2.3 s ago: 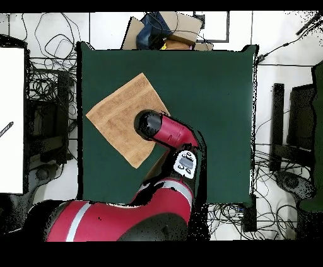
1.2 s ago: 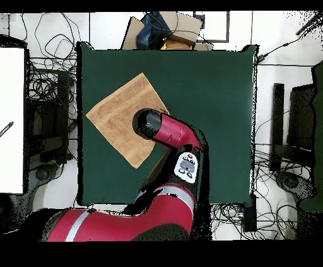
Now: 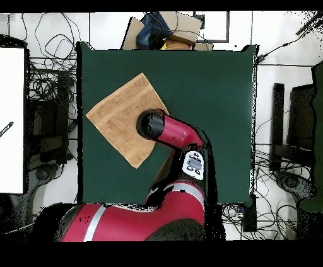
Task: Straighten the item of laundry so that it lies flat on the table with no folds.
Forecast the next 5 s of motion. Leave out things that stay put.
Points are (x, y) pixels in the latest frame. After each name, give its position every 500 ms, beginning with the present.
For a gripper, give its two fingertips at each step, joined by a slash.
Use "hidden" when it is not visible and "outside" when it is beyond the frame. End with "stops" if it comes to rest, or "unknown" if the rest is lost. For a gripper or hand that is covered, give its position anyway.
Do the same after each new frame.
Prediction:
gripper: (163, 116)/(163, 116) (163, 121)/(163, 121) (163, 123)/(163, 123) (159, 122)/(168, 125) (159, 123)/(168, 126) (159, 122)/(168, 125) (158, 123)/(167, 125) (155, 121)/(164, 123) (152, 120)/(161, 123) (154, 122)/(163, 125) (155, 122)/(163, 124)

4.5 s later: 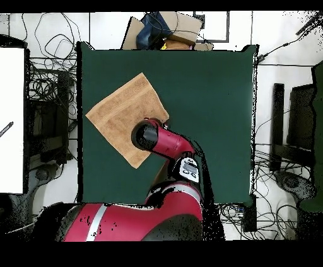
gripper: (154, 122)/(163, 125) (156, 122)/(160, 123) (158, 121)/(158, 121) (158, 121)/(158, 121) (157, 121)/(157, 122) (156, 121)/(157, 122) (156, 121)/(157, 121) (157, 119)/(157, 119) (154, 117)/(155, 117) (150, 117)/(150, 117) (151, 117)/(151, 117)

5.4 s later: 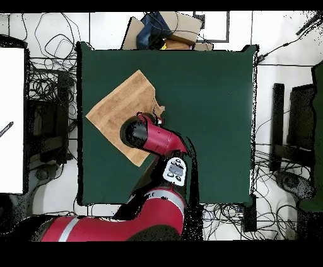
gripper: (153, 117)/(155, 117) (151, 116)/(160, 118) (152, 116)/(161, 118) (161, 117)/(169, 120) (162, 114)/(171, 117) (162, 115)/(171, 117) (161, 114)/(170, 116) (160, 112)/(169, 115) (160, 110)/(168, 112) (159, 107)/(167, 110) (159, 106)/(168, 109)

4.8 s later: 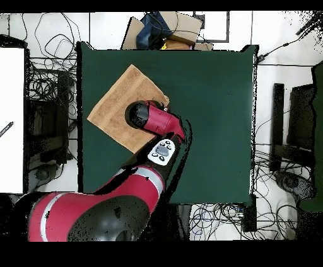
tan towel: (131, 111) (131, 111) (132, 112) (133, 112) (141, 114) (150, 116) (156, 117) (155, 118) (153, 118) stops
gripper: (159, 107)/(167, 109) (160, 107)/(169, 109) (162, 107)/(170, 110) (162, 108)/(171, 110) (167, 111)/(176, 113) (182, 118)/(191, 120) (184, 119)/(193, 120) (184, 119)/(193, 120) (174, 122)/(183, 123) (170, 127)/(179, 128) (171, 128)/(180, 128)

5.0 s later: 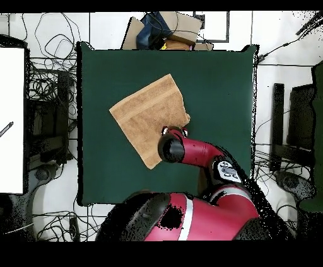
tan towel: (151, 120) (153, 121) (156, 124) (156, 126) (158, 128) (163, 136) (167, 143) (167, 144) (166, 143) stops
gripper: (171, 128)/(180, 128) (174, 129)/(183, 129) (178, 134)/(187, 135) (178, 137)/(187, 138) (177, 138)/(186, 139) (183, 149)/(192, 150) (187, 157)/(196, 158) (184, 156)/(193, 157) (182, 156)/(191, 157) (185, 156)/(186, 156) (184, 156)/(186, 156)

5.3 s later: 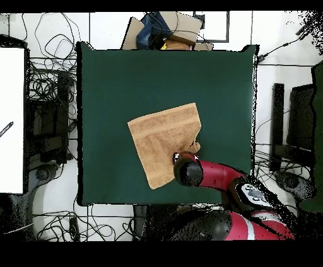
gripper: (183, 155)/(185, 155) (179, 153)/(180, 153) (179, 152)/(180, 152) (180, 151)/(181, 151) (180, 151)/(181, 151) (180, 152)/(181, 152) (175, 152)/(185, 153) (177, 149)/(186, 151) (177, 147)/(186, 149) (175, 140)/(185, 141) (163, 136)/(173, 137)

